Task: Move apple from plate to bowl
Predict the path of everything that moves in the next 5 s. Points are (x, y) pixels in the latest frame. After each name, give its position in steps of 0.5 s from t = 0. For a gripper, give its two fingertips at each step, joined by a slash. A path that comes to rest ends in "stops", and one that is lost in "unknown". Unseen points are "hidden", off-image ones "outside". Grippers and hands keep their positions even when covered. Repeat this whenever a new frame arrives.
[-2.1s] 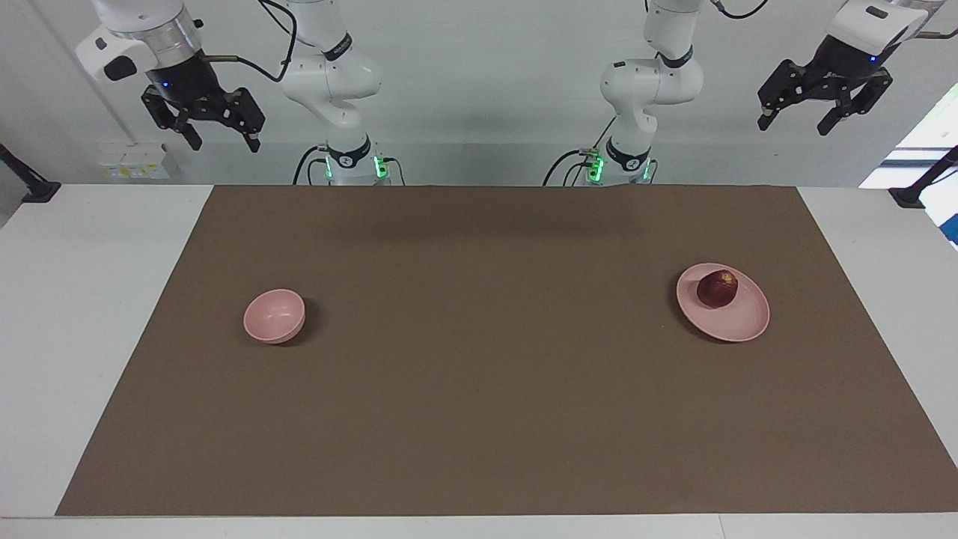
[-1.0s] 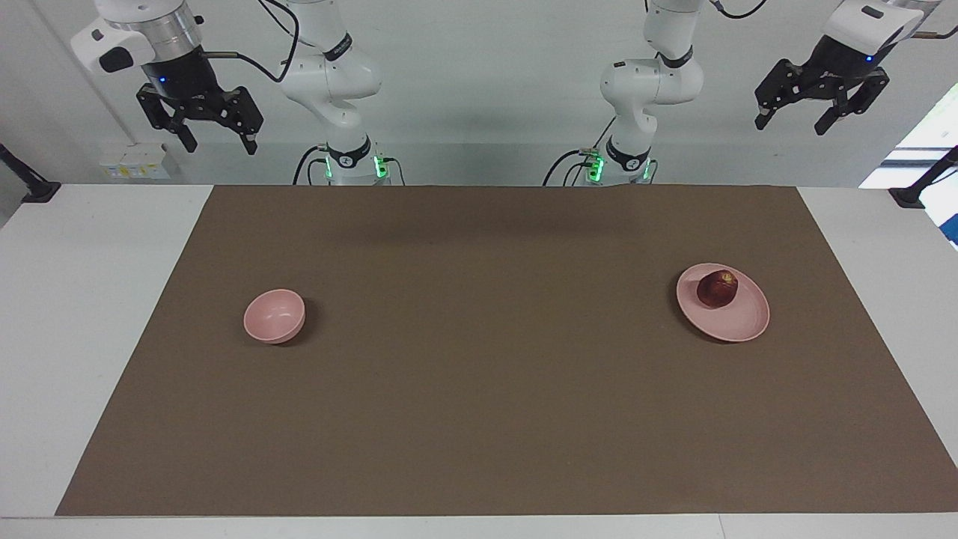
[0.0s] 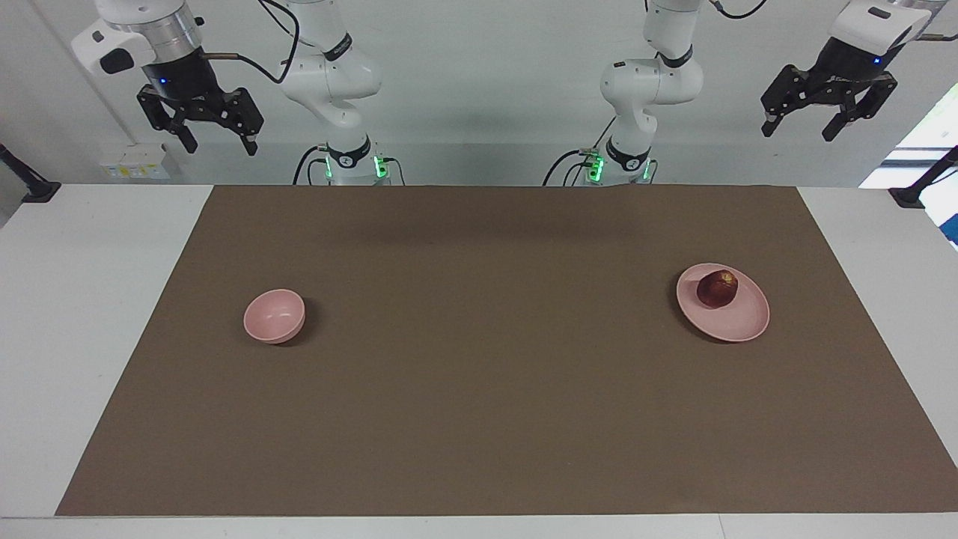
dark red apple: (717, 289) (717, 289) (717, 289) (717, 289) (717, 289) (717, 289) (717, 289) (717, 289) (716, 284) (695, 272) (628, 266)
robot's left gripper: (770, 132)/(826, 135) (766, 140)/(822, 143) (754, 181)/(806, 183) (743, 233)/(789, 234) (728, 257)/(772, 260) (714, 275)/(754, 279) (706, 286)/(744, 290) (707, 286)/(735, 290) (710, 283)/(739, 287) (696, 264)/(722, 270) (624, 258)/(644, 266)

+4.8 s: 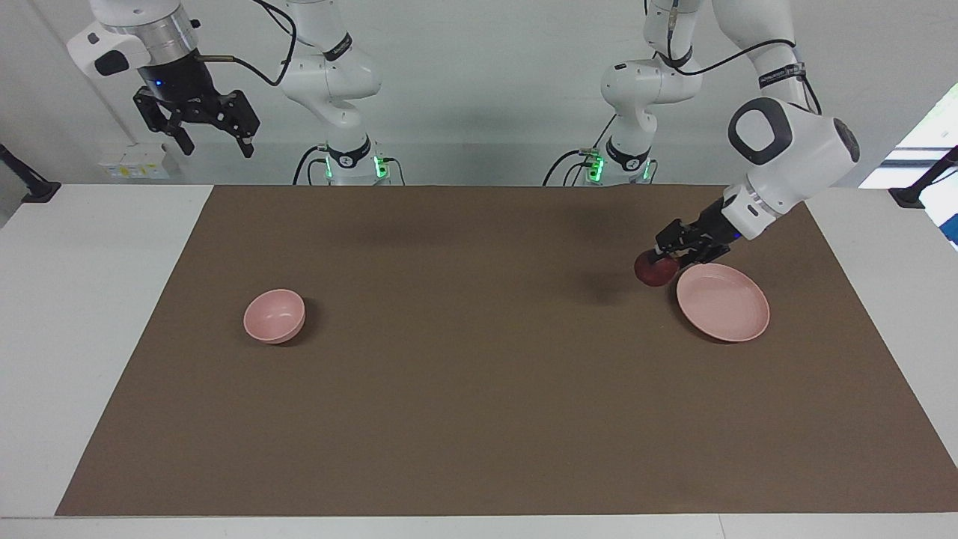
dark red apple: (656, 268) (579, 262) (524, 253) (487, 242) (469, 233) (465, 231) (466, 231) (467, 231) (467, 231) (467, 231) (456, 229)
robot's left gripper: (649, 261)/(671, 268) (578, 254)/(595, 263) (520, 244)/(533, 255) (480, 230)/(492, 242) (467, 220)/(481, 234) (466, 218)/(479, 233) (465, 217)/(479, 232) (465, 217)/(479, 232) (465, 217)/(479, 232) (465, 217)/(478, 232) (465, 209)/(483, 230)
robot's right gripper: (192, 150)/(248, 153) (210, 155)/(262, 156) (264, 175)/(307, 171) (341, 180)/(372, 187) (383, 205)/(404, 223) (408, 219)/(428, 244) (436, 230)/(457, 256) (443, 226)/(466, 251) (449, 221)/(473, 247) (453, 221)/(472, 241) (443, 221)/(462, 241)

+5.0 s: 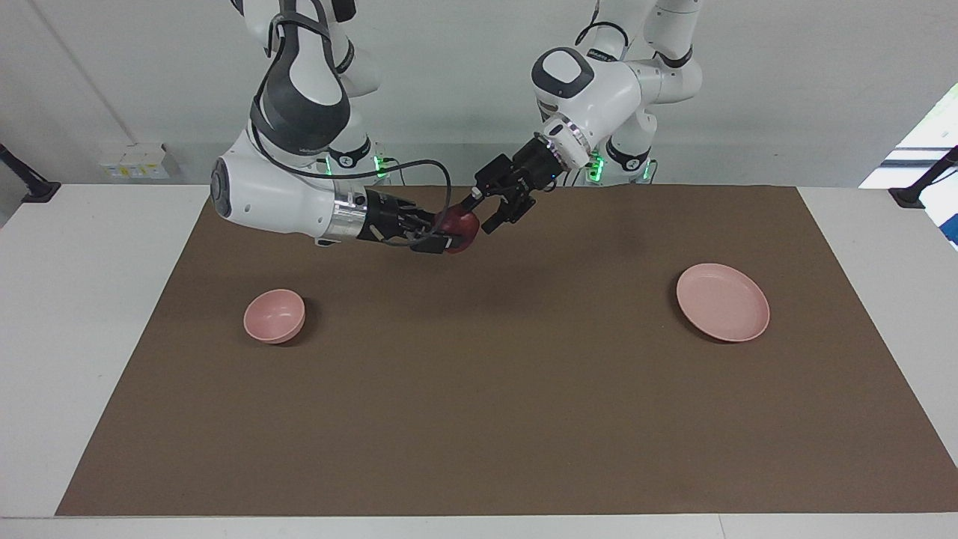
dark red apple: (455, 229) (385, 244) (318, 271) (280, 296) (271, 308) (271, 313) stops
robot's left gripper: (465, 209)/(483, 230) (475, 216)/(492, 236) (506, 241)/(524, 257) (521, 253)/(545, 268) (561, 260)/(593, 274) (633, 265)/(675, 272) (699, 209)/(750, 214) (734, 154)/(791, 158) (740, 140)/(798, 144) (751, 139)/(808, 141) (752, 137)/(808, 139)
robot's right gripper: (441, 221)/(460, 240) (377, 238)/(398, 250) (296, 274)/(326, 278) (261, 301)/(294, 300) (254, 308)/(287, 307) (253, 314)/(287, 312) stops

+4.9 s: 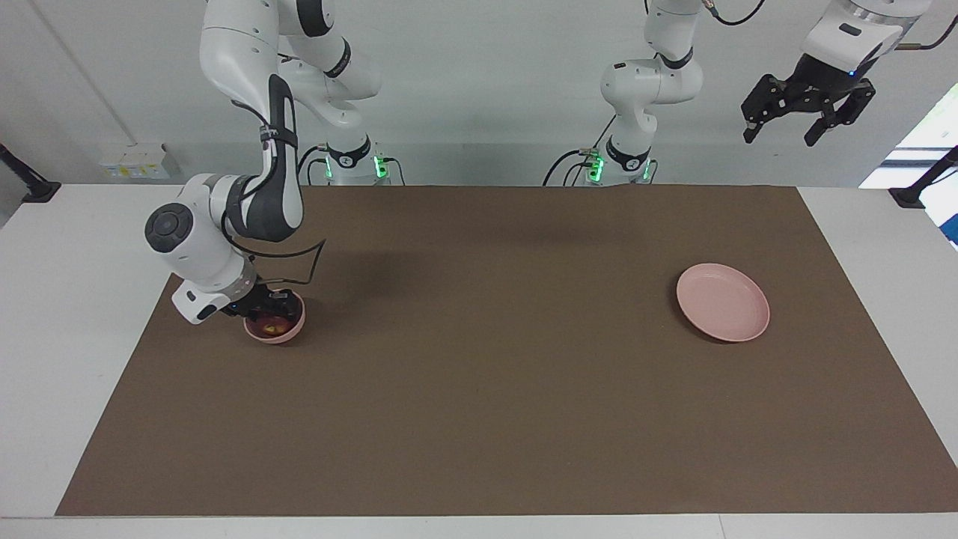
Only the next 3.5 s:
robot's right gripper: (259, 318)/(291, 317) (255, 317)/(294, 316) (249, 316)/(291, 314) (238, 284)/(286, 283) (203, 212)/(256, 214) (185, 155)/(241, 156) (193, 152)/(248, 153) (196, 149)/(250, 150)

